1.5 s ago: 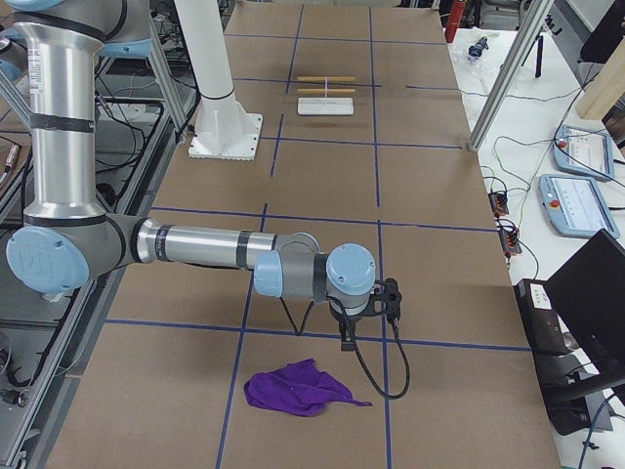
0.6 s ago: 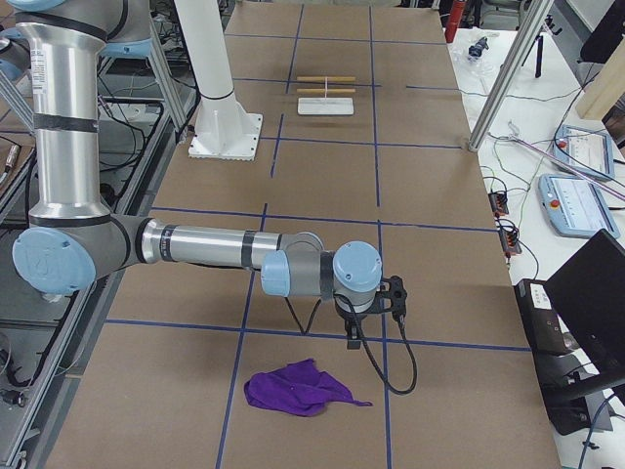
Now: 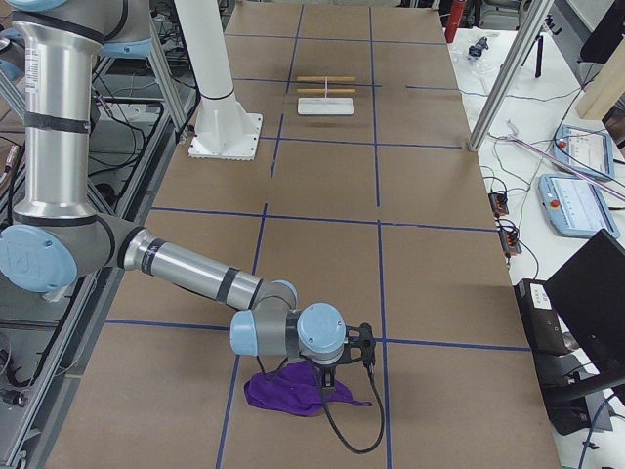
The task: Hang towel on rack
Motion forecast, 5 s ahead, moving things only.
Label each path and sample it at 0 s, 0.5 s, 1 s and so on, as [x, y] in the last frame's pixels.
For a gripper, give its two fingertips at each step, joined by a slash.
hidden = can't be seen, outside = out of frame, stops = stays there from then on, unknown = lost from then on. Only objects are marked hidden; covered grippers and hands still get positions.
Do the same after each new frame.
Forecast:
purple towel: [298, 389] [298, 389] [298, 389] [298, 389] [298, 389] [304, 386] [315, 380] [342, 336] [379, 272] [416, 207] [412, 151]
robot's right gripper: [329, 341]/[331, 378] [309, 366]/[312, 402] [300, 372]/[304, 408] [294, 378]/[297, 413] [292, 379]/[295, 414] [296, 393]/[296, 400] [306, 385]/[306, 389] [351, 368]/[353, 371] [437, 302]/[440, 305] [440, 210]/[441, 213] [407, 141]/[408, 144]

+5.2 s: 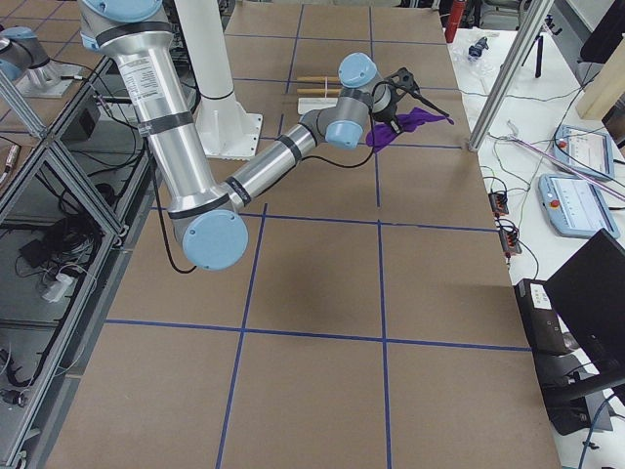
purple towel: [398, 127] [383, 112] [367, 98] [355, 86] [354, 84] [352, 83] [352, 84] [352, 85] [354, 92] [357, 100] [363, 102]
robot's left gripper: outside [388, 11]/[392, 5] [378, 41]/[381, 32] [373, 64]/[376, 51] [378, 75]/[382, 63] [378, 78]/[382, 68] [375, 82]/[377, 77] [374, 80]/[374, 79] stops
robot's right gripper: [390, 120]/[392, 122] [362, 99]/[364, 101] [355, 89]/[357, 91] [354, 87]/[356, 89] [353, 85]/[354, 87] [352, 85]/[353, 86] [351, 84]/[353, 86] [351, 84]/[352, 86] [349, 83]/[353, 87] [341, 75]/[355, 91] [333, 77]/[347, 94]

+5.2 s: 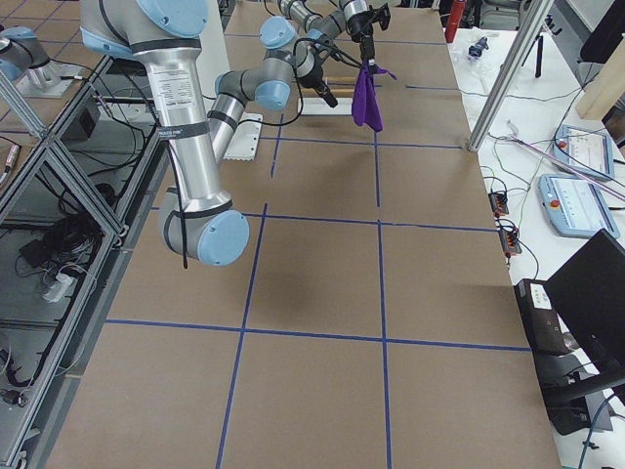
purple towel: [367, 101] [359, 100] [352, 97] [346, 90] [341, 84] [341, 83] [341, 83] [340, 86] stops
robot's left gripper: [373, 76]/[373, 76] [374, 72]/[374, 72] [361, 66]/[361, 66] [355, 56]/[355, 56] [354, 53]/[354, 53] [352, 49]/[352, 49] [347, 52]/[350, 56] [340, 50]/[342, 62] [351, 37]/[349, 50] [370, 9]/[365, 22] outside
robot's right gripper: [323, 86]/[337, 104] [325, 129]/[338, 148] [340, 180]/[352, 202] [355, 214]/[365, 241] [356, 223]/[364, 251] [356, 226]/[364, 253] [355, 232]/[363, 259] [355, 240]/[363, 267] [353, 244]/[360, 271] [352, 243]/[359, 271] [349, 252]/[353, 283]

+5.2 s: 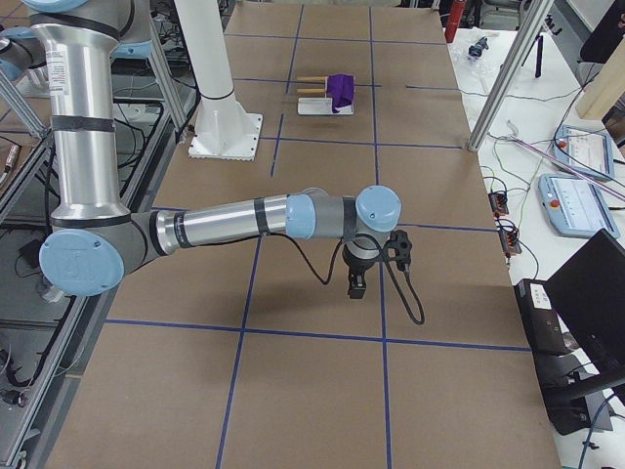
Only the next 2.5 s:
robot's left gripper: outside outside/[353, 3] stops
robot's right gripper: [350, 262]/[352, 294] [351, 275]/[351, 309] [351, 279]/[350, 313] [351, 289]/[351, 324] [353, 295]/[354, 330] [353, 295]/[354, 330]

